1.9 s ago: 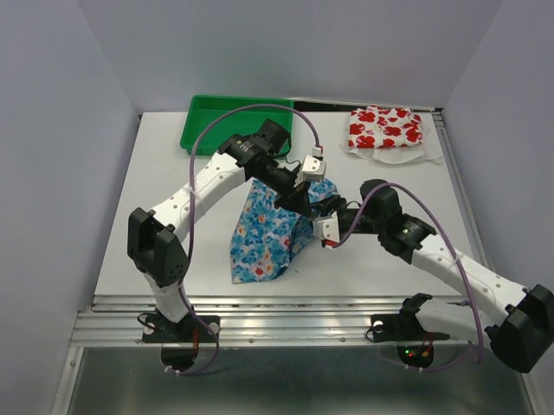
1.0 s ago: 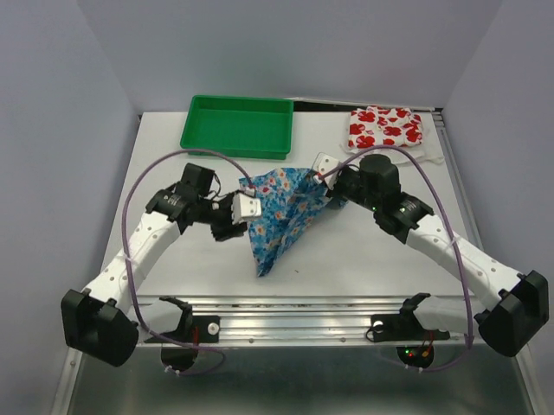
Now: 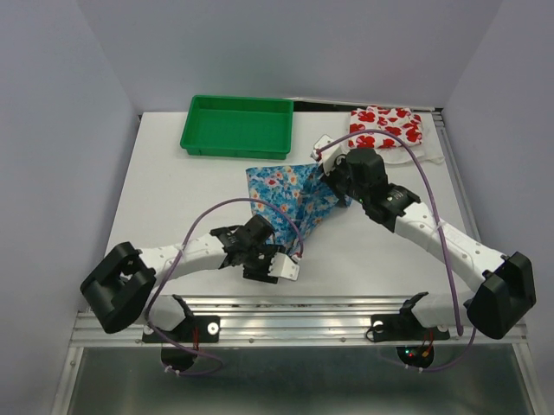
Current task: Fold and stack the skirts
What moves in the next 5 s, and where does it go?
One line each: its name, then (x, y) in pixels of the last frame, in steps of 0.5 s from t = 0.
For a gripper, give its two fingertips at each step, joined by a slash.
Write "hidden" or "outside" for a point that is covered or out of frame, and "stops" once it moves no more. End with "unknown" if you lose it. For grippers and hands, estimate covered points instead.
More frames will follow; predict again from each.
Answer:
blue floral skirt: (289, 201) (306, 184) (314, 176) (312, 170) (304, 157) (296, 145) (290, 190) (296, 210) (298, 214) (298, 214) (294, 220)
robot's left gripper: (269, 260)/(265, 276) (268, 248)/(268, 248) (238, 151)/(238, 151) (215, 178)/(215, 178) (232, 192)/(232, 192) (227, 138)/(227, 138) (228, 190)/(239, 218) (235, 215)/(244, 237) (249, 187)/(253, 191) (248, 194)/(250, 198) (248, 230)/(248, 234)
robot's right gripper: (327, 171)/(327, 171) (339, 166)/(339, 166) (378, 123)/(378, 123) (394, 140)/(394, 140) (356, 167)/(356, 167) (354, 112)/(354, 112) (351, 197)/(367, 166) (352, 200)/(365, 168) (338, 213)/(354, 196) (350, 234)/(365, 222) (351, 228)/(366, 215)

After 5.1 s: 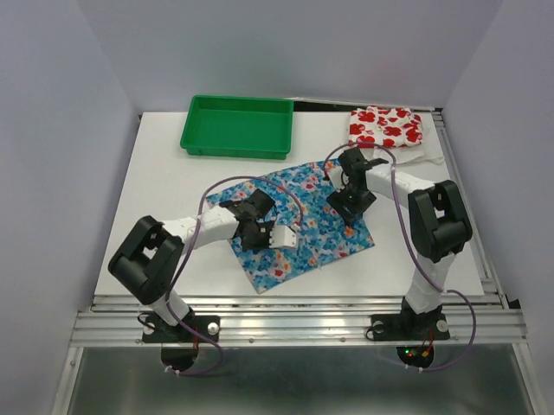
blue floral skirt: (293, 221) (283, 215) (289, 215) (297, 213) (316, 219) (316, 230) (297, 238) (291, 250) (294, 253) stops
robot's left gripper: (258, 244)/(257, 248) (302, 266)/(301, 270) (246, 235)/(246, 241) (253, 243)/(252, 247) (315, 267)/(315, 269) (336, 258)/(338, 263) (277, 168)/(282, 176) (249, 189)/(255, 195) (254, 169)/(259, 180) (264, 167)/(267, 181) (270, 167)/(270, 183)
robot's right gripper: (350, 223)/(364, 210) (329, 203)/(343, 188) (334, 194)/(355, 178) (373, 209)/(396, 199) (378, 206)/(394, 198) (353, 208)/(365, 200) (320, 227)/(327, 211) (321, 243)/(322, 225) (327, 238)/(326, 220) stops

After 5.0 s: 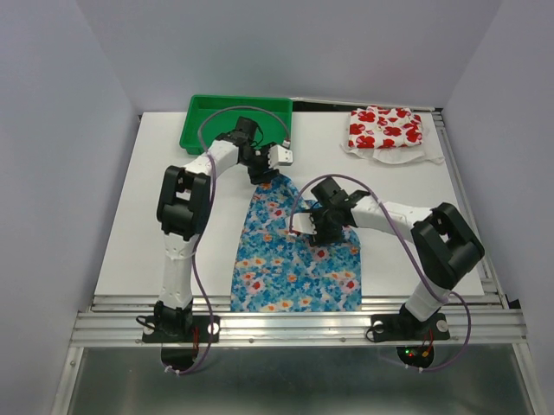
blue floral skirt: (294, 254) (294, 255) (295, 254) (297, 256) (299, 263) (299, 263) (297, 257) (295, 214) (298, 207) (299, 217) (299, 219)
robot's left gripper: (270, 167)/(270, 183) (272, 167)/(271, 185) (268, 177)/(268, 177) (271, 191)/(271, 191) (265, 244)/(265, 244) (264, 242)/(264, 242) (257, 213)/(257, 213) (249, 145)/(249, 145) (248, 168)/(248, 168) (256, 221)/(256, 221) (258, 213)/(258, 213)
robot's right gripper: (327, 238)/(322, 221) (326, 239)/(321, 221) (325, 232)/(326, 209) (349, 204)/(359, 187) (338, 210)/(348, 200) (325, 205)/(334, 192) (328, 200)/(328, 199) (343, 151)/(343, 151) (347, 164)/(347, 164) (350, 208)/(350, 208) (350, 206)/(350, 206)

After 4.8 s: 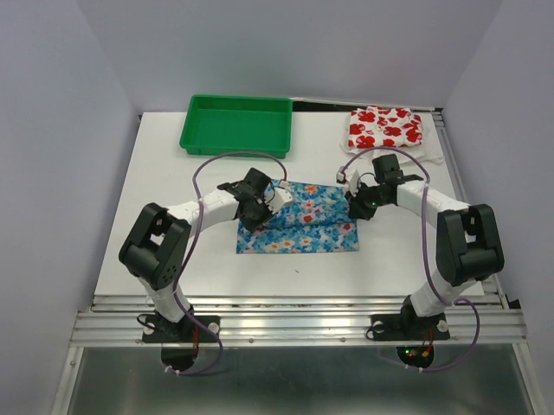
blue floral skirt: (299, 220) (299, 219) (295, 228) (295, 228) (295, 228) (294, 224) (294, 212) (290, 212) stops
robot's left gripper: (256, 227)/(256, 227) (252, 200)/(252, 200) (249, 233)/(249, 233) (247, 217)/(253, 230) (258, 221)/(263, 233) (261, 215)/(266, 227) (273, 204)/(280, 215) (303, 197)/(309, 204) (312, 205)/(320, 215) (313, 211)/(319, 218) (314, 215)/(316, 218)
robot's right gripper: (350, 215)/(350, 215) (351, 195)/(351, 194) (347, 232)/(347, 232) (347, 226)/(356, 208) (340, 241)/(347, 237) (338, 236)/(345, 235) (329, 195)/(346, 192) (341, 216)/(343, 217) (336, 215)/(337, 215) stops

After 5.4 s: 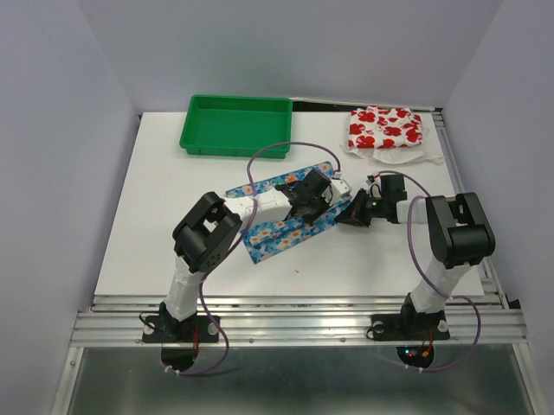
robot's left gripper: (316, 216)/(316, 217) (317, 218)/(317, 218) (320, 216)/(320, 216) (320, 226)/(320, 226) (321, 230)/(321, 230) (322, 230)/(322, 230) (321, 230)/(321, 230) (289, 185)/(300, 195) (270, 196)/(271, 196) stops
robot's right gripper: (336, 219)/(336, 219) (336, 219)/(336, 219) (336, 219)/(336, 219) (336, 219)/(336, 219) (338, 219)/(338, 219) (358, 189)/(358, 189) (337, 208)/(337, 208) (337, 217)/(337, 217) (335, 228)/(335, 228) (328, 200)/(330, 202) (290, 183)/(290, 183)

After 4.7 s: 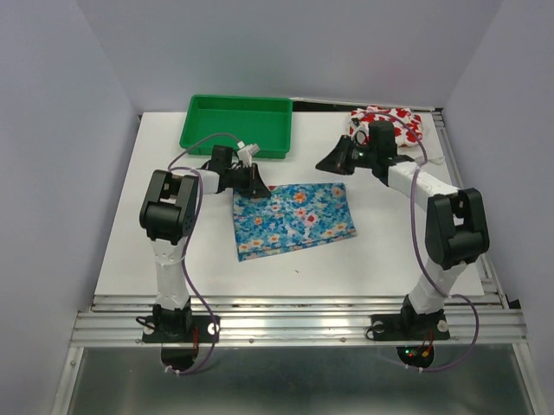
blue floral skirt: (292, 219) (292, 219) (294, 219) (298, 220) (298, 220) (293, 217) (279, 222) stops
robot's left gripper: (270, 195)/(270, 195) (269, 195)/(269, 195) (249, 193)/(249, 193) (222, 180)/(233, 183) (244, 209)/(254, 214) (258, 182)/(258, 182) (251, 163)/(262, 170) (280, 239)/(286, 255) (301, 267)/(303, 283) (303, 268)/(304, 272) (303, 267)/(304, 268)
robot's right gripper: (315, 167)/(316, 168) (292, 195)/(292, 195) (305, 192)/(305, 192) (307, 176)/(319, 182) (321, 183)/(335, 180) (334, 217)/(342, 214) (321, 249)/(329, 251) (326, 233)/(336, 236) (307, 193)/(312, 195) (295, 224)/(298, 225) (295, 227)/(298, 227)

